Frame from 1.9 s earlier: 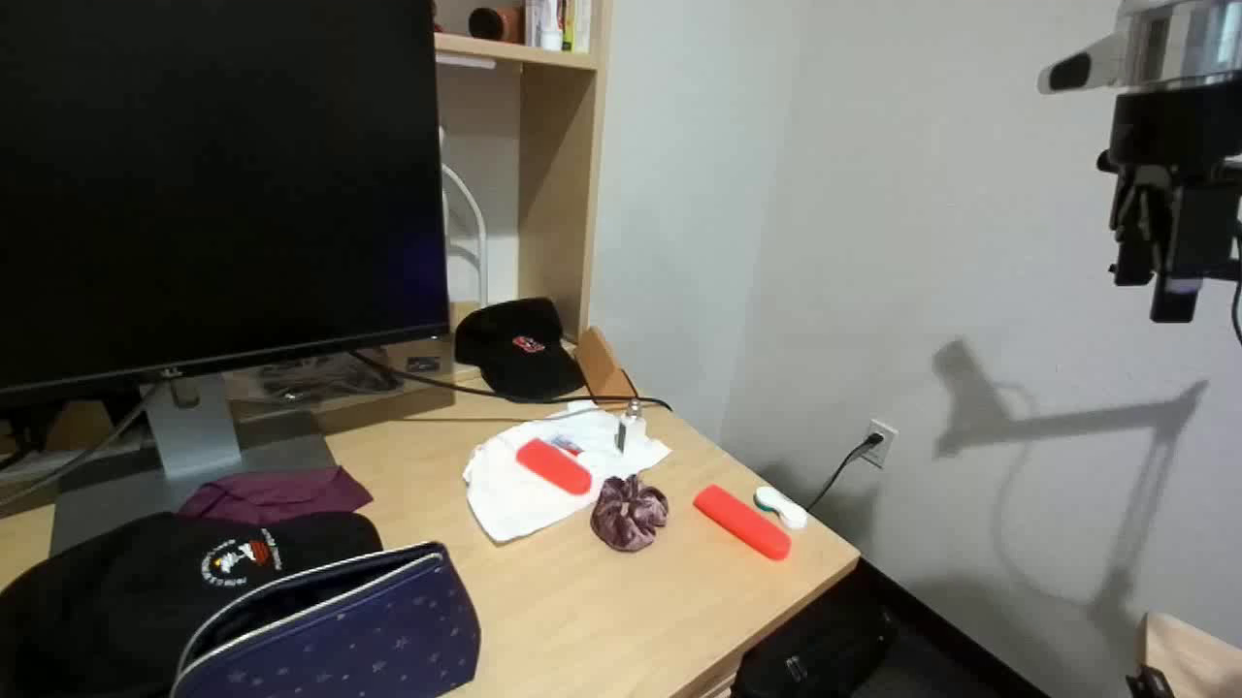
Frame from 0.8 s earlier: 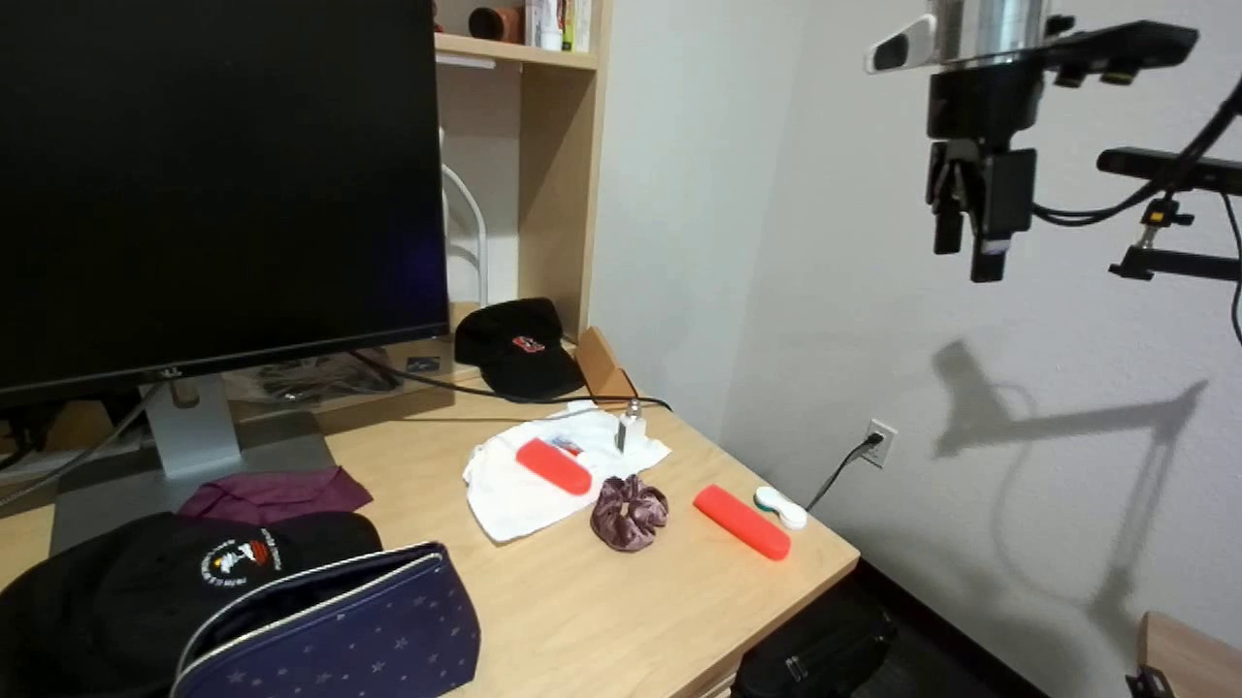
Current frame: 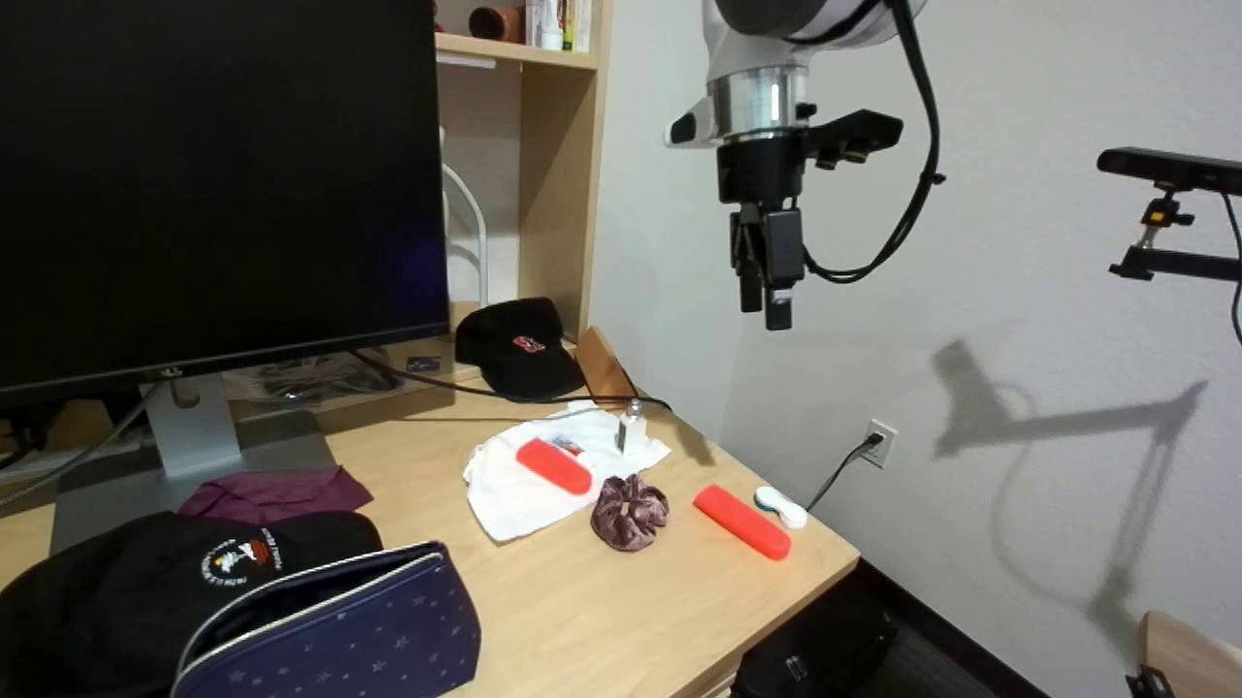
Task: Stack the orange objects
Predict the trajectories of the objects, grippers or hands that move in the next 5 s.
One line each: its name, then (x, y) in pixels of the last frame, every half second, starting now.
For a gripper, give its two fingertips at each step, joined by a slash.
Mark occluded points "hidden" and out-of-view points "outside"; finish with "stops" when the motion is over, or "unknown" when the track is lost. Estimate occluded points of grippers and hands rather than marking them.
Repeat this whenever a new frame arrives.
gripper: (756, 311)/(780, 328) (749, 315)/(772, 332) (653, 348)/(669, 378) (596, 370)/(600, 404) (585, 394)/(562, 430) (576, 423)/(535, 456) (578, 438)/(536, 470) (564, 439)/(523, 470) (548, 435)/(508, 466) stops

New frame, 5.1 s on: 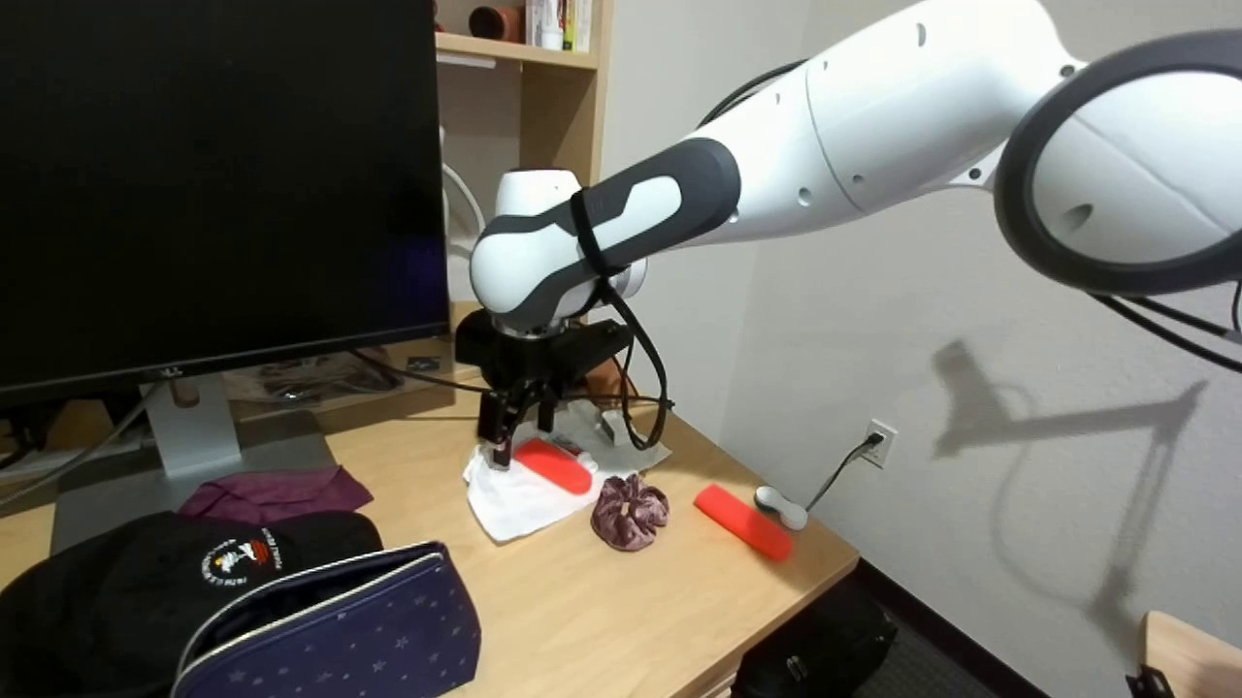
orange oblong case: (553, 465) (553, 465) (559, 461) (556, 455) (575, 435) (630, 447) (680, 470) (722, 491) (755, 505) stops
gripper: (546, 430)/(506, 461) (544, 436)/(513, 460) (545, 442)/(526, 456) (544, 433)/(525, 447) (552, 413)/(532, 427) (606, 420)/(586, 433) (666, 467)/(644, 477) (704, 474)/(683, 483) (727, 482)/(709, 495) stops

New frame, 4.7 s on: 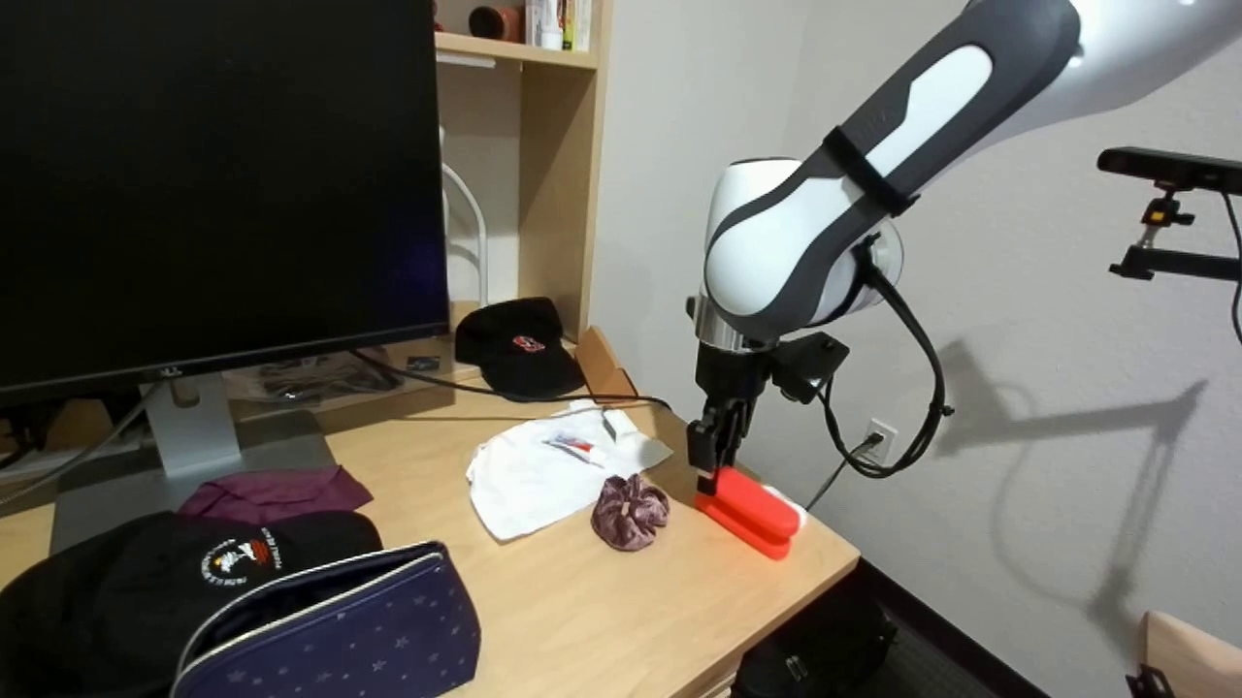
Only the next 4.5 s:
gripper: (723, 474)/(708, 491) (726, 488)/(712, 506) (721, 483)/(708, 502) (718, 481)/(705, 500) (723, 464)/(697, 499) (741, 448)/(708, 482) (798, 449)/(760, 473) (840, 424)/(804, 436) (852, 375)/(806, 388) (842, 350)/(792, 366)

